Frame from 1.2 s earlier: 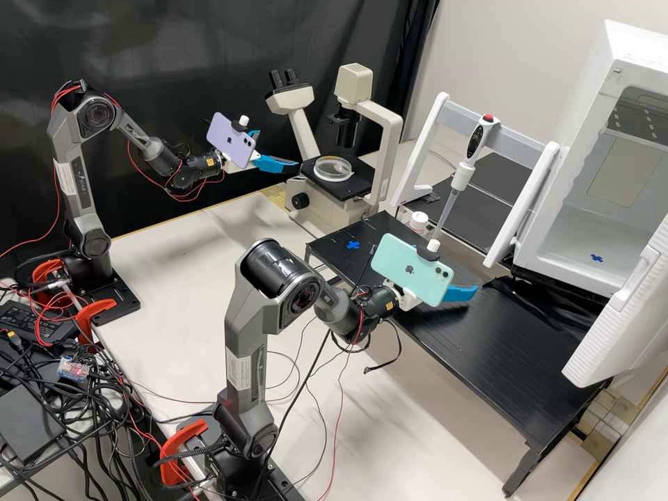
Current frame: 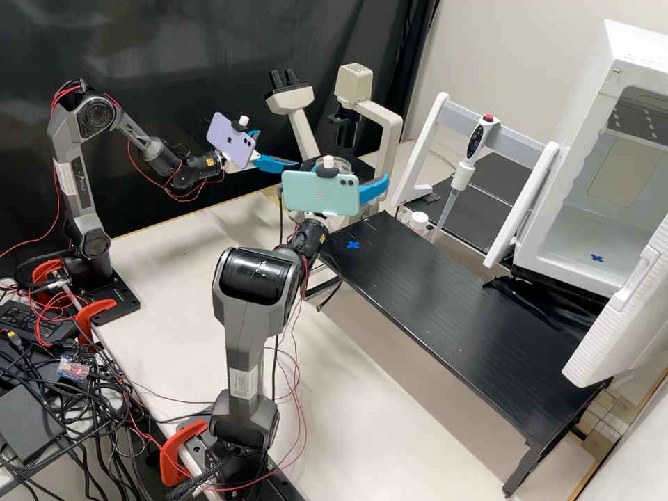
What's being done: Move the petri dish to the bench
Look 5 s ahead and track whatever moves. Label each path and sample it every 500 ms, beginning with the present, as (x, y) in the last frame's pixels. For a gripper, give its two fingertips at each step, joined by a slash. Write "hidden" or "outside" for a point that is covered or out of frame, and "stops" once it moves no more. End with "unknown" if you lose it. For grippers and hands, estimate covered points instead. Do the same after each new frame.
robot's right gripper: (391, 184)/(323, 172) (367, 158)/(303, 157) (362, 160)/(300, 156) (366, 178)/(307, 166) (363, 173)/(304, 157) (368, 173)/(309, 156) (353, 172)/(315, 163) (345, 178)/(318, 171) (356, 190)/(298, 176) (363, 191)/(305, 177) (368, 183)/(309, 165)

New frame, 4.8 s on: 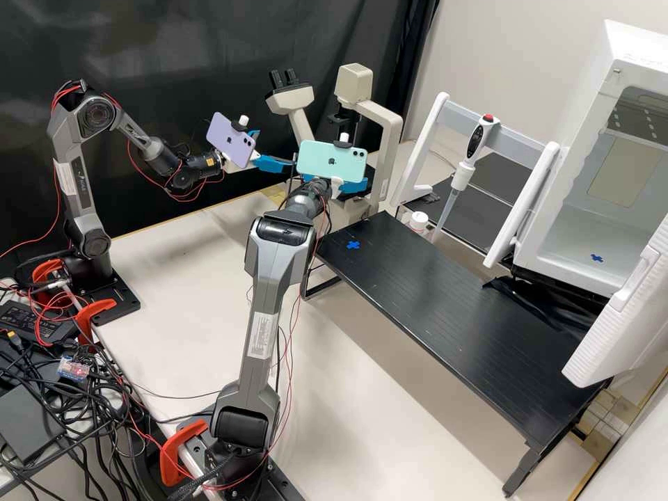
clear petri dish: (333, 168) (333, 168) (333, 168) (333, 168) (333, 168) (334, 168) (338, 169) (343, 172) (338, 174) (324, 176) (348, 219)
robot's right gripper: (367, 186)/(309, 170) (365, 181)/(307, 164) (361, 169)/(301, 153) (364, 174)/(307, 159) (349, 175)/(322, 168) (347, 189)/(321, 181) (350, 193)/(324, 185) (352, 195)/(326, 186) (350, 193)/(323, 185) (344, 190)/(314, 182) (364, 236)/(334, 225)

